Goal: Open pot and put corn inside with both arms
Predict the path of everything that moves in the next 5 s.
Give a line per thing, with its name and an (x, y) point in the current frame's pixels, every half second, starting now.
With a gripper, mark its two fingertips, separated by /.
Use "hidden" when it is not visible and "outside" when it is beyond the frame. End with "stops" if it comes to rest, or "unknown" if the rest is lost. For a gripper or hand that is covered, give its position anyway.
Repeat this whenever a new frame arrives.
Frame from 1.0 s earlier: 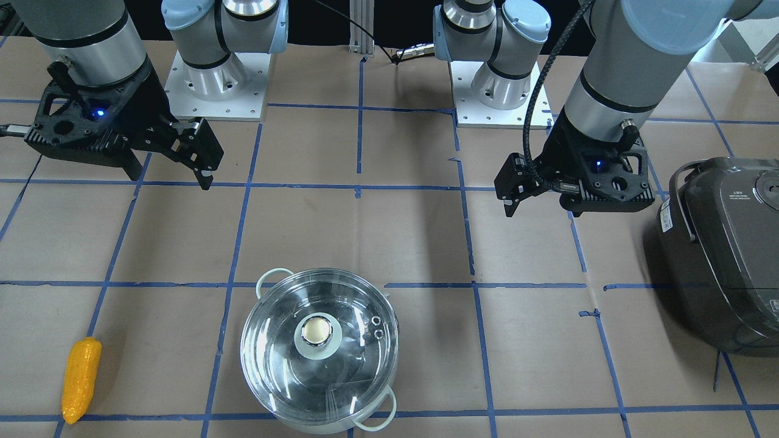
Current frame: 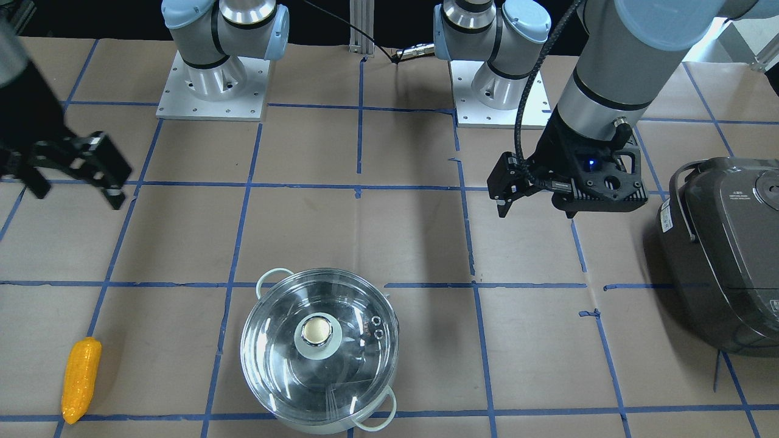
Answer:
glass pot lid: (319, 344) (319, 344) (319, 344) (319, 344) (343, 344) (401, 345) (460, 345) (517, 358) (561, 374) (554, 370) (554, 370)
yellow corn cob: (82, 380) (82, 380) (82, 380) (82, 380) (86, 380) (97, 381) (108, 382) (202, 365) (316, 343) (329, 351) (329, 359)
robot's left gripper: (560, 215)/(499, 214) (460, 254)/(393, 251) (360, 312)/(296, 308) (350, 334)/(290, 331) (343, 336)/(297, 334) (342, 319)/(308, 317) (450, 324)/(416, 320) (552, 352)/(521, 347) (580, 371)/(553, 366) (576, 363)/(550, 358) (576, 340)/(526, 334)
robot's right gripper: (119, 204)/(50, 195) (28, 202)/outside (26, 297)/outside (71, 377)/(15, 382) (102, 382)/(54, 386) (101, 375)/(74, 377) (101, 376)/(77, 377) (234, 360)/(208, 364) (329, 335)/(305, 339) (343, 344)/(321, 348) (345, 344)/(318, 349)

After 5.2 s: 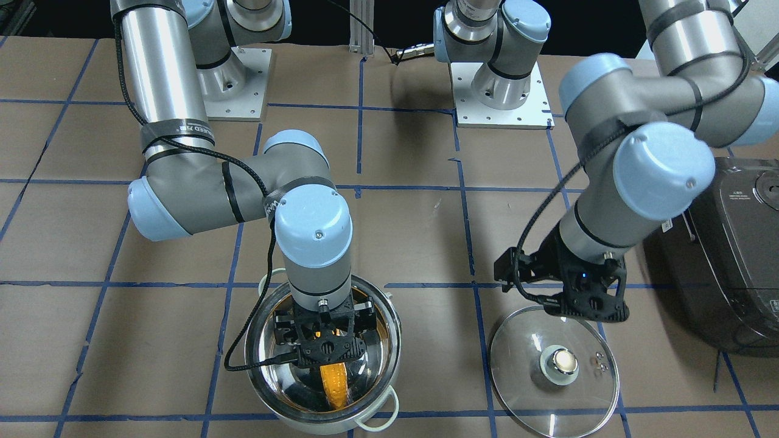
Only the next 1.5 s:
robot's left gripper: (562, 298)/(507, 292) (556, 219)/(494, 210) (548, 198)/(487, 188) (553, 180)/(493, 171)
robot's right gripper: (352, 336)/(305, 344) (294, 265)/(230, 268) (251, 188)/(190, 187) (246, 170)/(184, 169)

